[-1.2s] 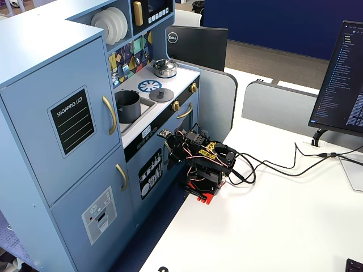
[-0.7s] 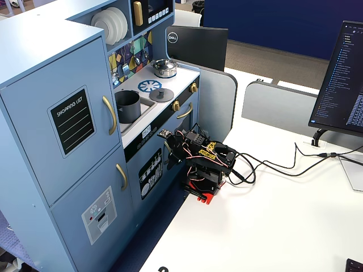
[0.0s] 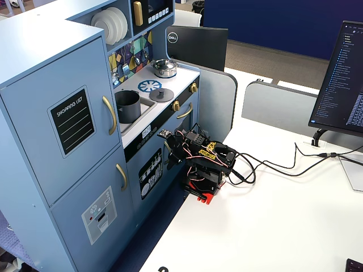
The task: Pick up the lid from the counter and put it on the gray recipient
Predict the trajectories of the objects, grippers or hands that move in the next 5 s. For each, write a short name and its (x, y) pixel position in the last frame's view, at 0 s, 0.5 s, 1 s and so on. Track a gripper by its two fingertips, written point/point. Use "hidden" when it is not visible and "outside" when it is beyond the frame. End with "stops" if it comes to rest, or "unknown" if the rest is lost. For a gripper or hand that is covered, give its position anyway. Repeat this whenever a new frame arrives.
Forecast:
gray round lid: (162, 95) (162, 95) (162, 95) (162, 95) (162, 95) (162, 95) (162, 93) (162, 90) (145, 87) (125, 87) (126, 90)
black robot gripper: (168, 169)/(165, 164) (167, 153)/(165, 148) (162, 115)/(163, 111) (158, 95)/(162, 93) (155, 94)/(162, 91) (153, 93)/(163, 90) (155, 90)/(163, 88) (158, 88)/(162, 87) (141, 86)/(145, 83) (121, 86)/(125, 83) (121, 90)/(125, 87)

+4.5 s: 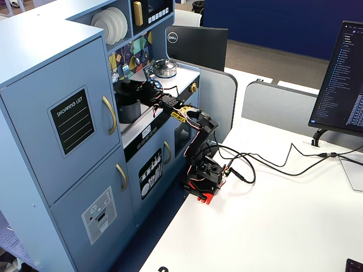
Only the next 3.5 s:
gray round lid: (125, 87) (126, 90) (126, 94) (126, 97) stops
black robot gripper: (121, 86)/(125, 83) (121, 90)/(125, 87) (121, 93)/(124, 90) (120, 97)/(125, 94) (121, 103)/(131, 96) (147, 128)/(151, 121) (164, 159)/(162, 154) (169, 167)/(164, 163)

